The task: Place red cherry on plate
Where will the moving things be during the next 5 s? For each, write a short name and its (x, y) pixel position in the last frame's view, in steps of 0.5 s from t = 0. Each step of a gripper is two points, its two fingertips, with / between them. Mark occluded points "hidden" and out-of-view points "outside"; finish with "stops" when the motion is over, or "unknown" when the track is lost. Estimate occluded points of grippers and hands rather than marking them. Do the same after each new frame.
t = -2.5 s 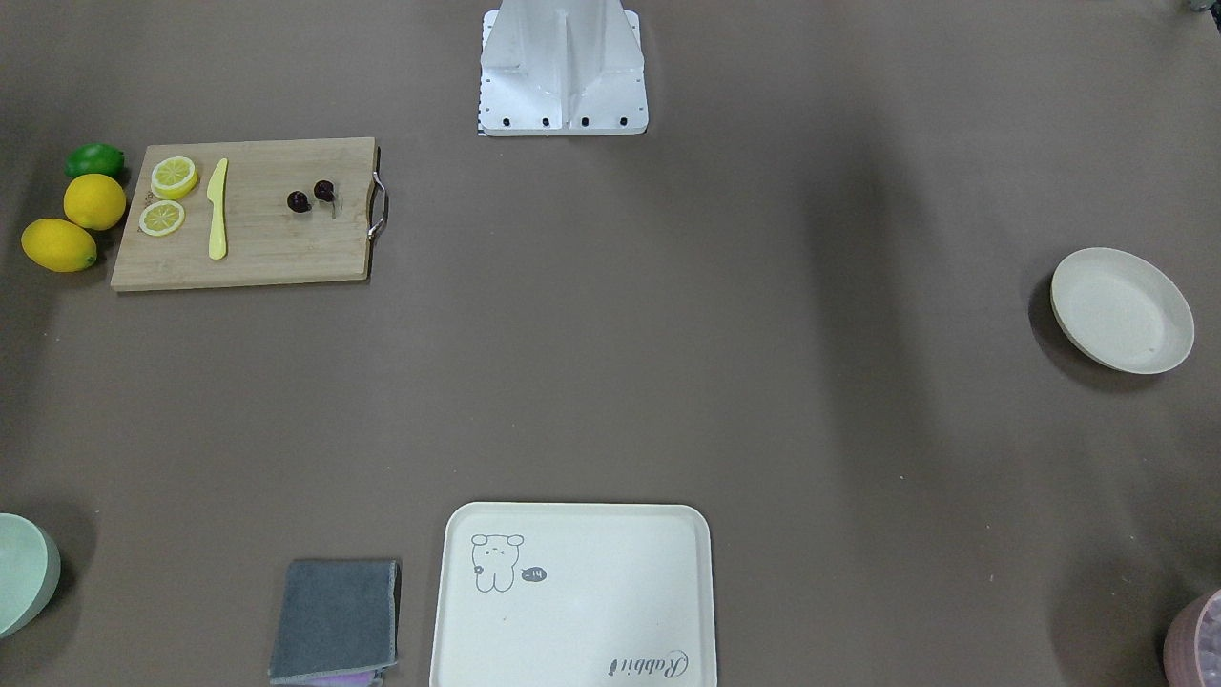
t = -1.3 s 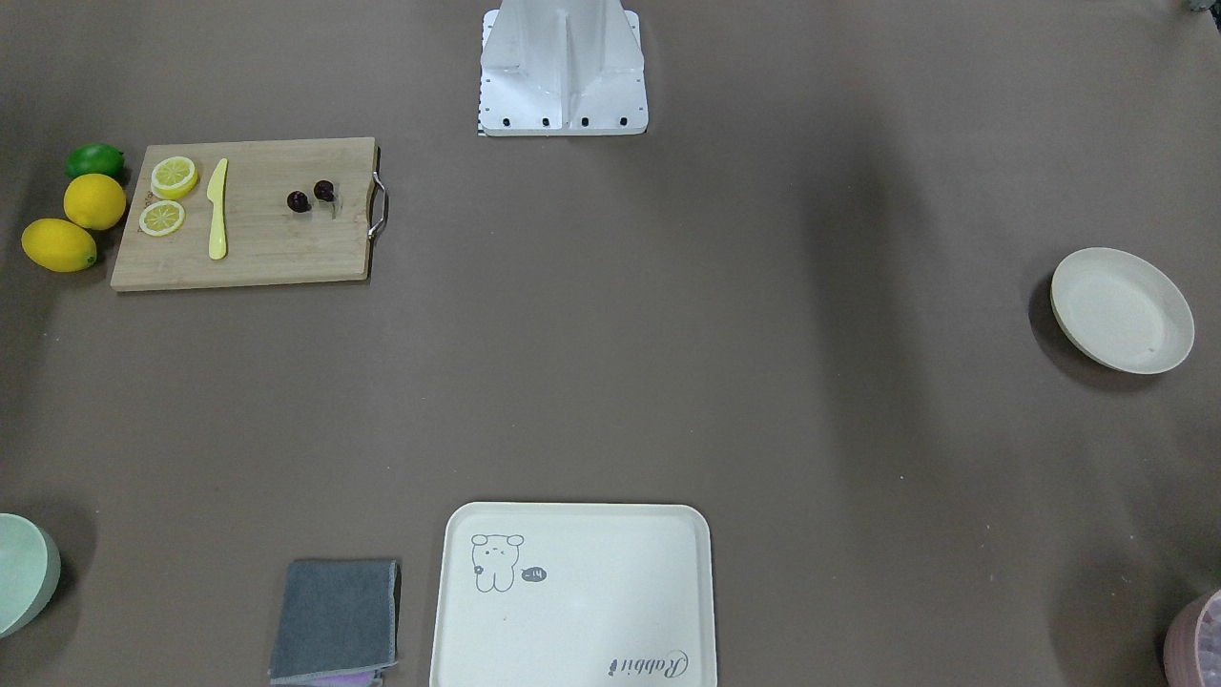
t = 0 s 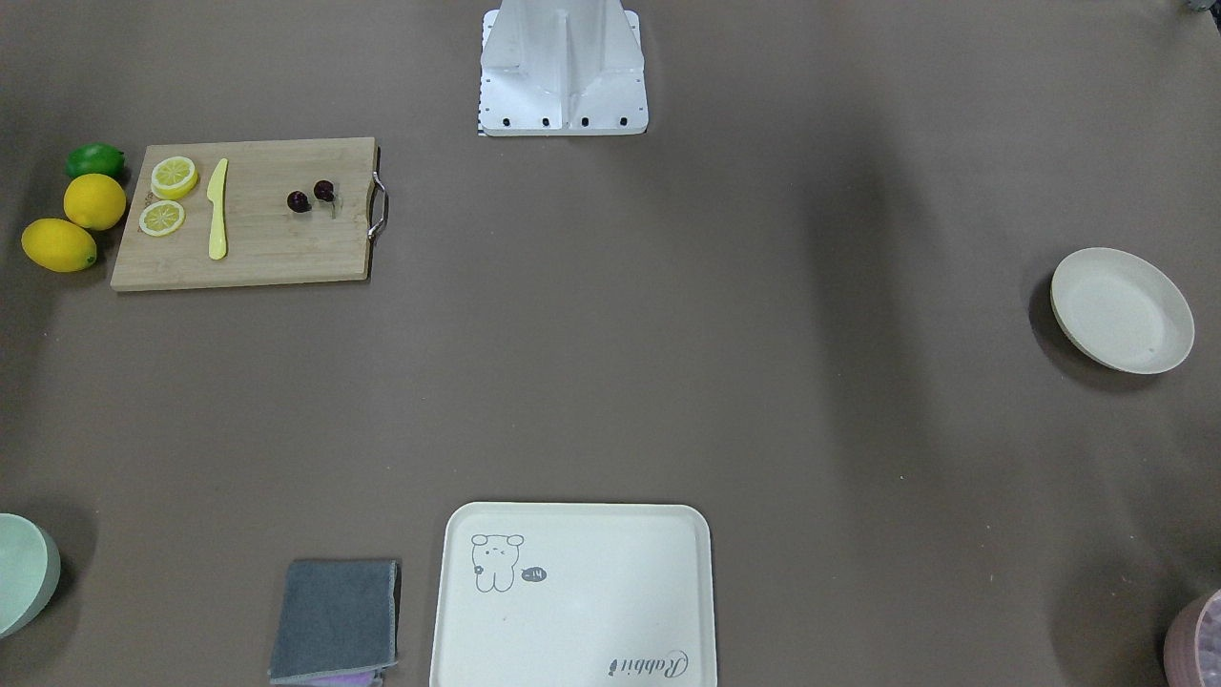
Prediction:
robot's left gripper: outside outside outside outside outside outside outside outside/(1199, 298) (1207, 304)/(1152, 296) (1197, 302)/(1145, 295) (1184, 301)/(1147, 297)

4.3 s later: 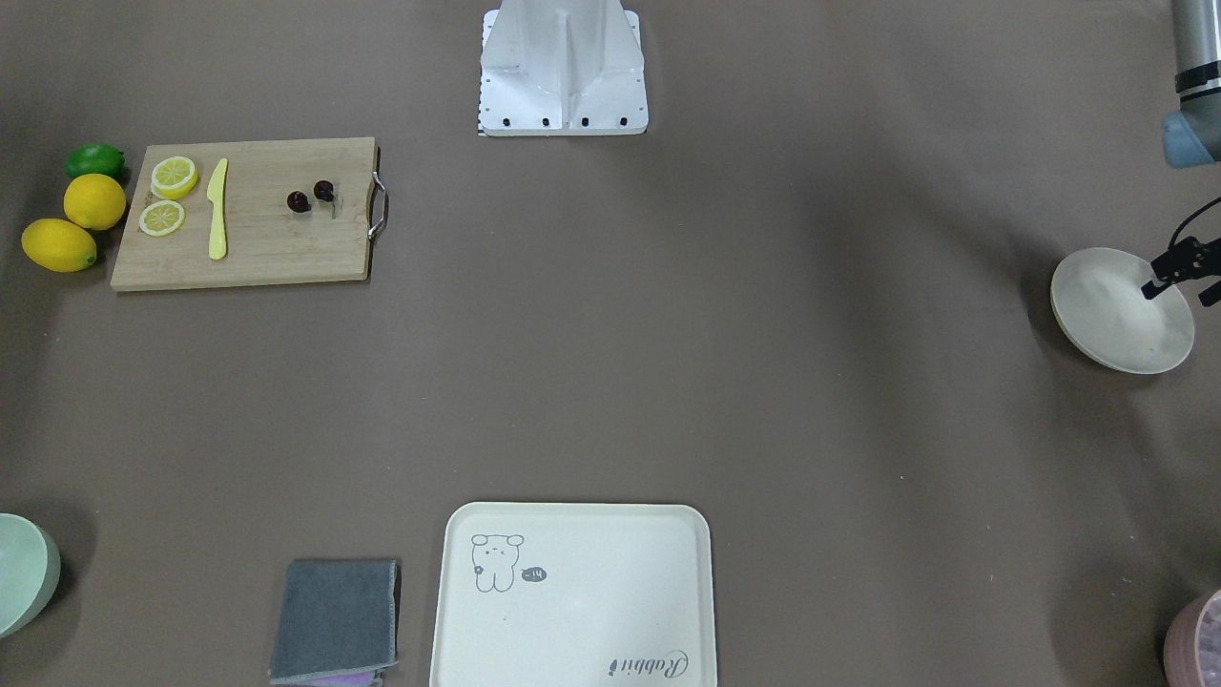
round cream plate: (1122, 311) (1122, 311) (1111, 299) (1100, 300) (1075, 315) (918, 319) (762, 323) (611, 325) (576, 305) stops
robot's left gripper: (1199, 303)/(1145, 295) (1195, 300)/(1144, 294) (1168, 301)/(1157, 300) (1164, 304)/(1160, 303) (1158, 316)/(1156, 315) (1062, 312)/(1060, 312) (834, 323)/(831, 324) (681, 308)/(679, 308) (642, 287)/(639, 287) (650, 285)/(632, 287) (691, 301)/(636, 304)
robot's right gripper: outside outside outside outside outside outside outside outside outside outside (135, 181)/(56, 208)

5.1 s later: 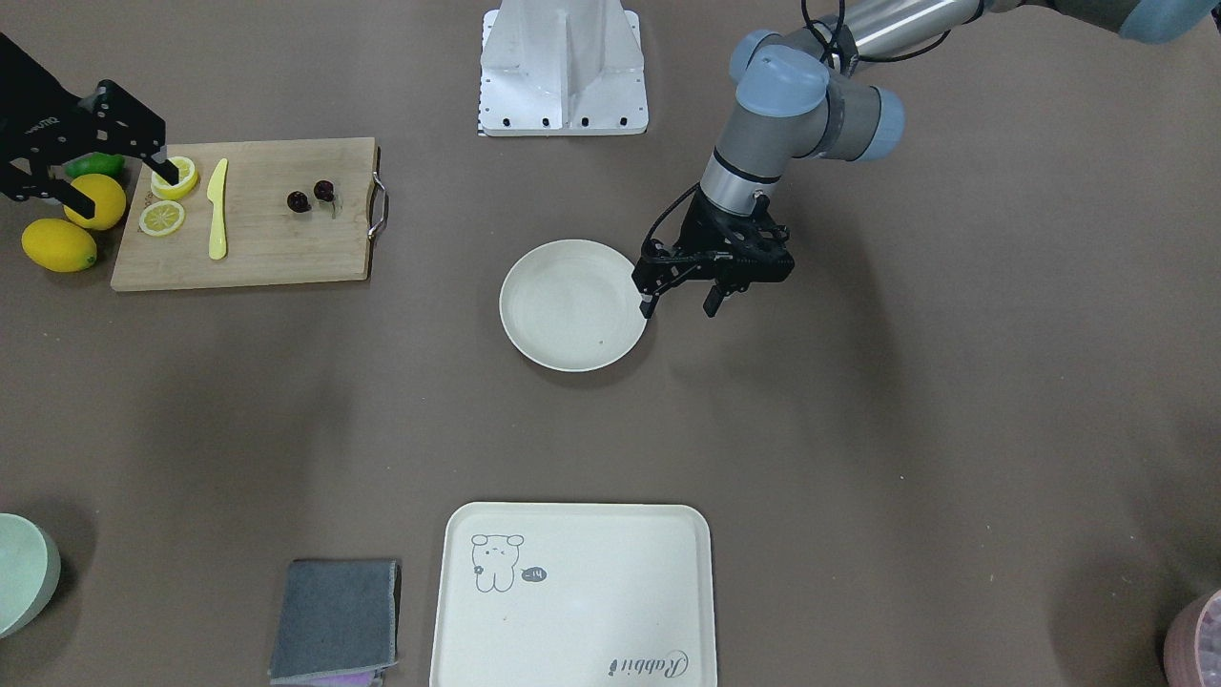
pair of dark red cherries: (311, 197) (311, 197) (311, 197) (311, 197) (311, 197) (312, 196) (316, 195) (377, 213) (446, 235) (499, 254) (526, 271)
robot's left gripper: (704, 313)/(646, 314) (732, 334)/(671, 333) (755, 347)/(693, 349) (765, 352)/(703, 355) (763, 350)/(701, 353) (760, 348)/(697, 351) (757, 347)/(694, 349) (758, 347)/(695, 349) (761, 349)/(699, 352) (772, 352)/(710, 356) (840, 358)/(775, 357)
robot's right gripper: (173, 180)/(95, 210) (265, 185)/(196, 220) (348, 172)/(288, 203) (374, 167)/(317, 190) (363, 180)/(312, 198) (359, 186)/(312, 199) (344, 194)/(325, 199) (350, 192)/(333, 197) (424, 213)/(408, 218) (542, 261)/(525, 266) (577, 293)/(560, 297)

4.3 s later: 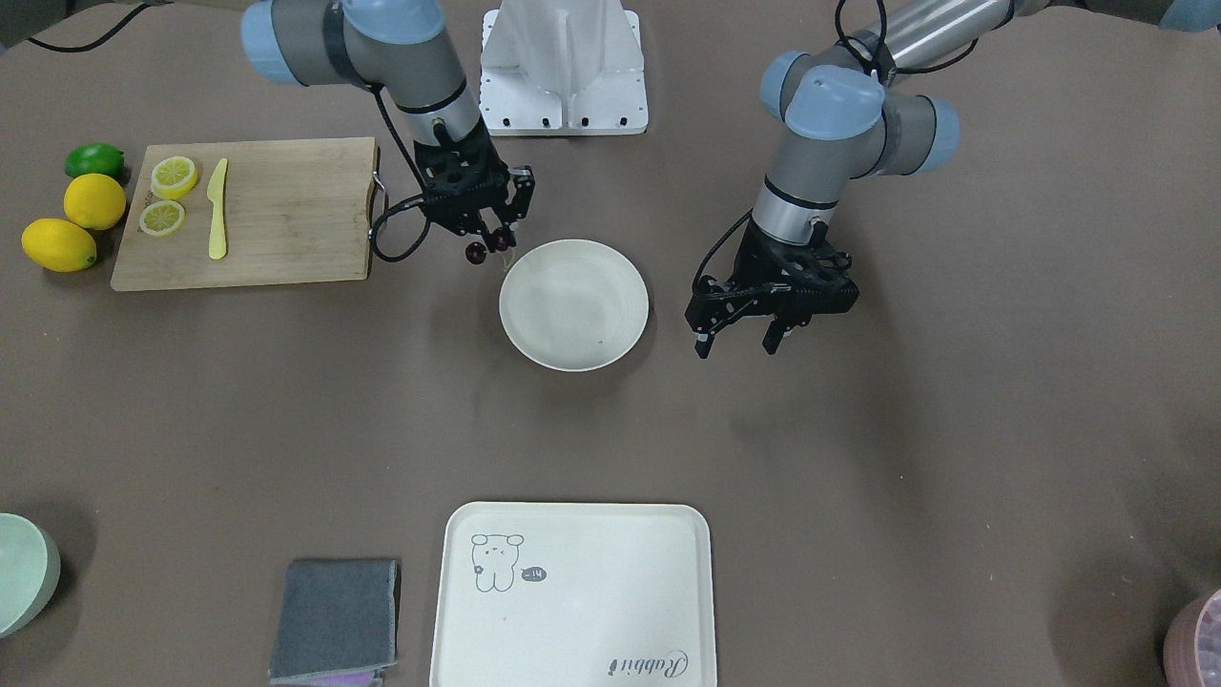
pair of dark red cherries: (488, 248) (516, 265) (543, 282) (571, 299) stops
robot's left gripper: (765, 351)/(703, 354) (807, 357)/(745, 360) (925, 360)/(856, 355) (1018, 359)/(948, 353) (1074, 357)/(1001, 351) (1210, 326)/(1130, 317) outside outside outside stops
robot's right gripper: (505, 244)/(488, 249) (573, 284)/(556, 288) (578, 302)/(562, 305) (590, 301)/(573, 305) (621, 290)/(563, 301) (534, 279)/(459, 290) (244, 278)/(157, 293) outside outside outside outside

